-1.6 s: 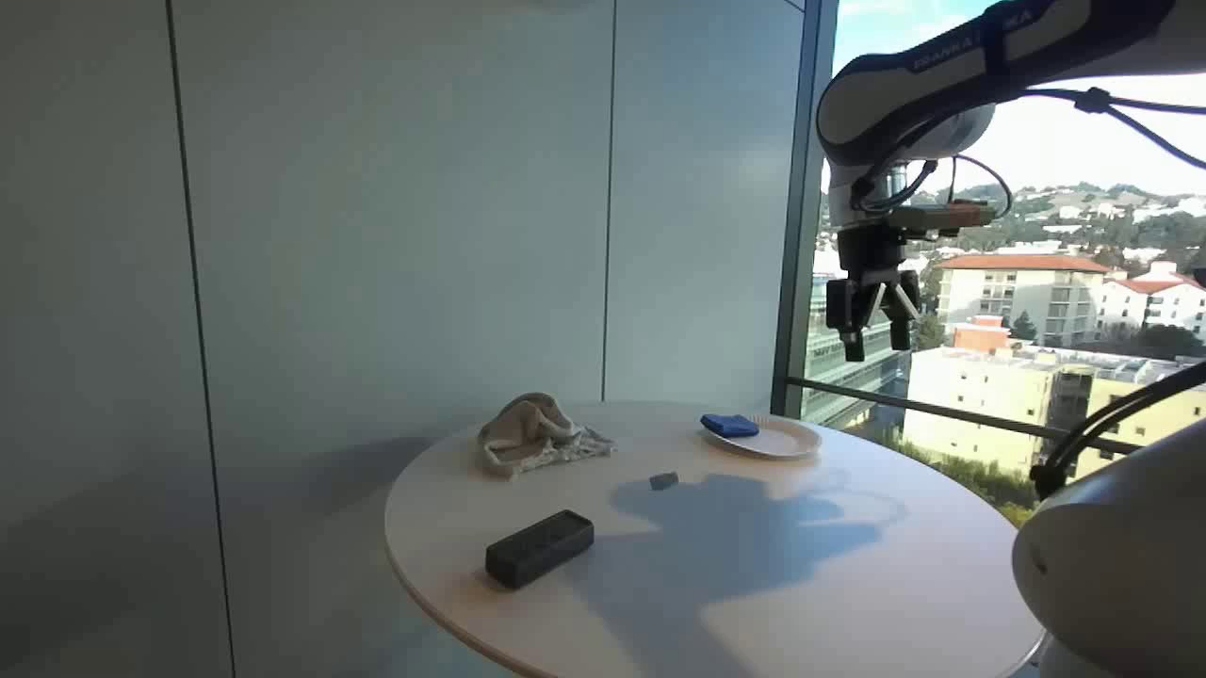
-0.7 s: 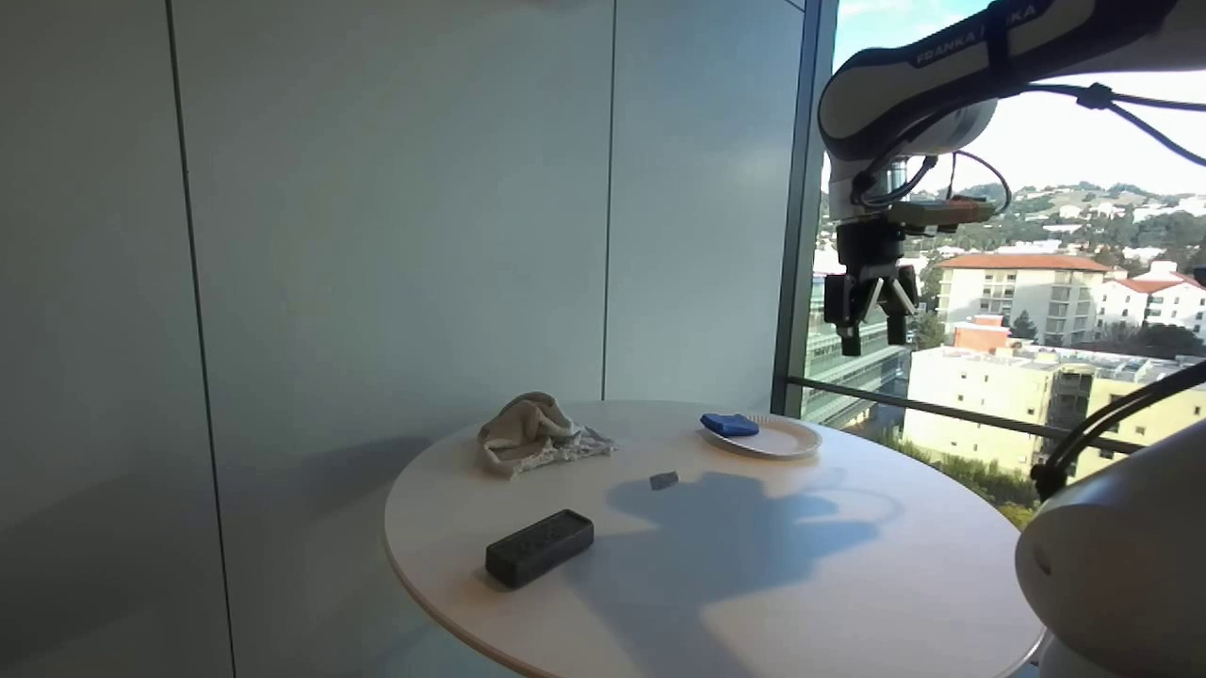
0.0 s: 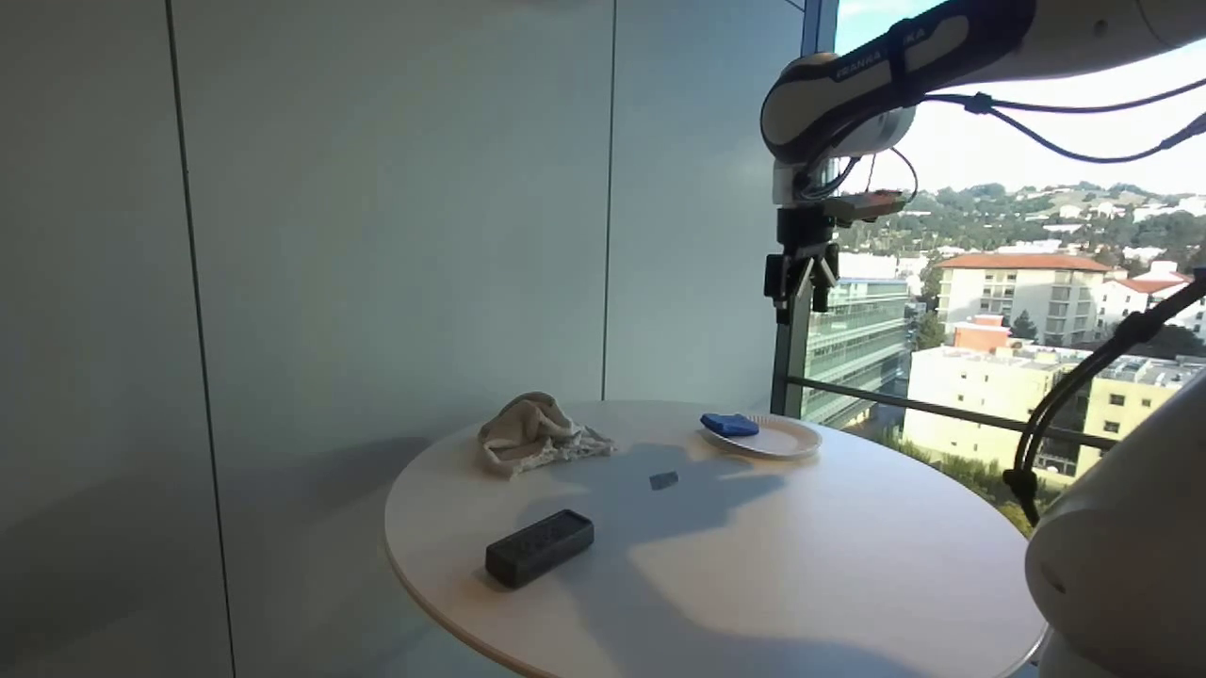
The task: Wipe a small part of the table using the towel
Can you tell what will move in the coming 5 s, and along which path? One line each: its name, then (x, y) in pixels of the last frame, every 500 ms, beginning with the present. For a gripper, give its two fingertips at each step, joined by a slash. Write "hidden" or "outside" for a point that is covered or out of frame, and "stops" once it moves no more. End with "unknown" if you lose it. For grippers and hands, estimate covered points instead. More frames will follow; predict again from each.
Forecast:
beige towel: (537, 435) (537, 435) (537, 435) (537, 435) (537, 435) (541, 438) (577, 427) (603, 434) (627, 444) (650, 453) (642, 445)
gripper: (819, 312)/(787, 324) (737, 295)/(716, 307) (643, 314)/(631, 322) (580, 350)/(571, 356) (552, 395)/(543, 401) (566, 436)/(559, 442) (595, 419)/(592, 421) (649, 381)/(647, 381) (679, 374)/(676, 373) (661, 429)/(656, 428) (638, 461)/(632, 460)

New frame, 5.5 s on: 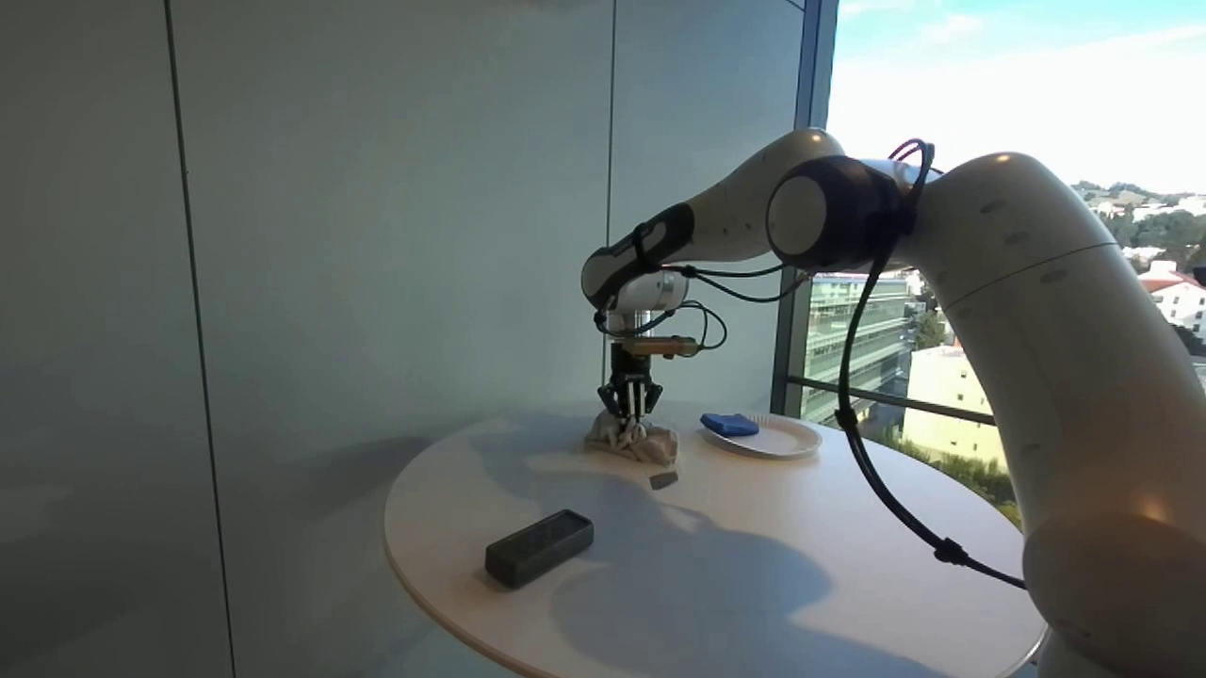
beige towel: (631, 437) (625, 452) (632, 480) (656, 500) (706, 468) (662, 452) (637, 462) (658, 489) (680, 497) (704, 477) (671, 469)
gripper: (635, 437)/(628, 438) (625, 449)/(617, 449) (634, 477)/(625, 477) (649, 504)/(638, 504) (706, 469)/(697, 469) (657, 434)/(649, 435) (606, 462)/(598, 461) (621, 484)/(612, 483) (684, 520)/(674, 521) (706, 485)/(697, 486) (651, 450)/(643, 452)

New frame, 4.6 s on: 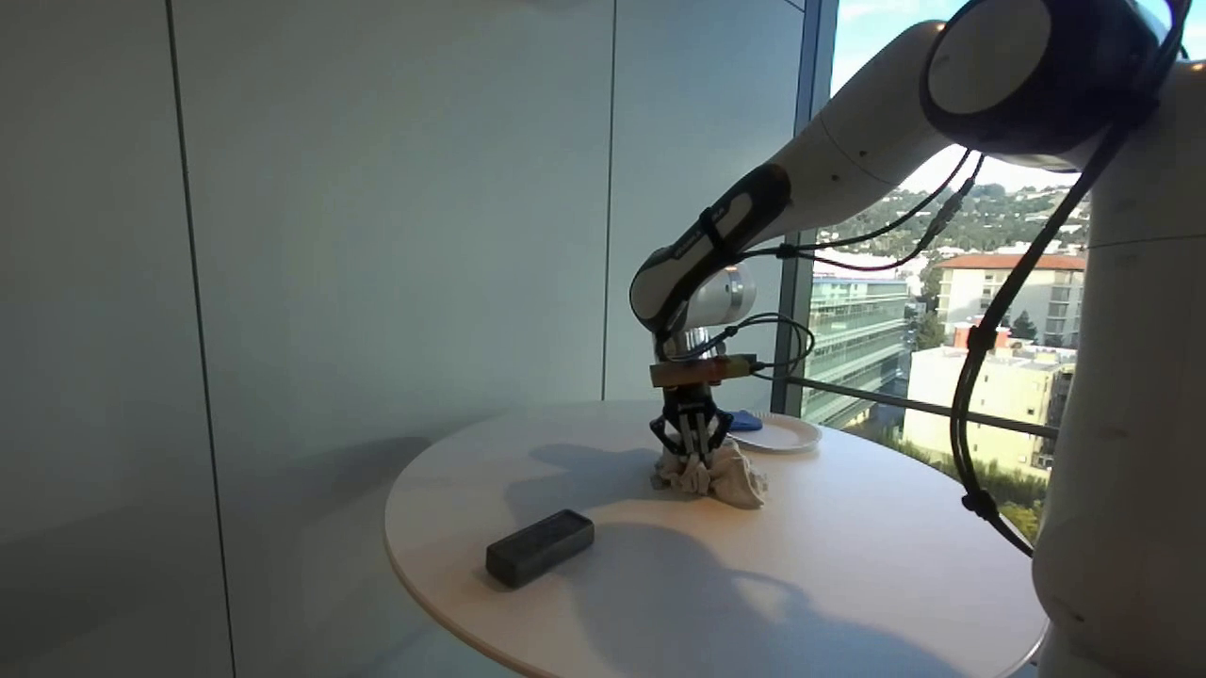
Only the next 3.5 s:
beige towel: (709, 473) (661, 468) (647, 476) (680, 497) (681, 416) (682, 335) (595, 303) (564, 413)
gripper: (702, 476)/(693, 477) (637, 453)/(629, 455) (632, 483)/(624, 483) (672, 514)/(663, 514) (704, 442)/(696, 445) (698, 296)/(691, 298) (612, 263)/(606, 265) (577, 301)/(563, 305)

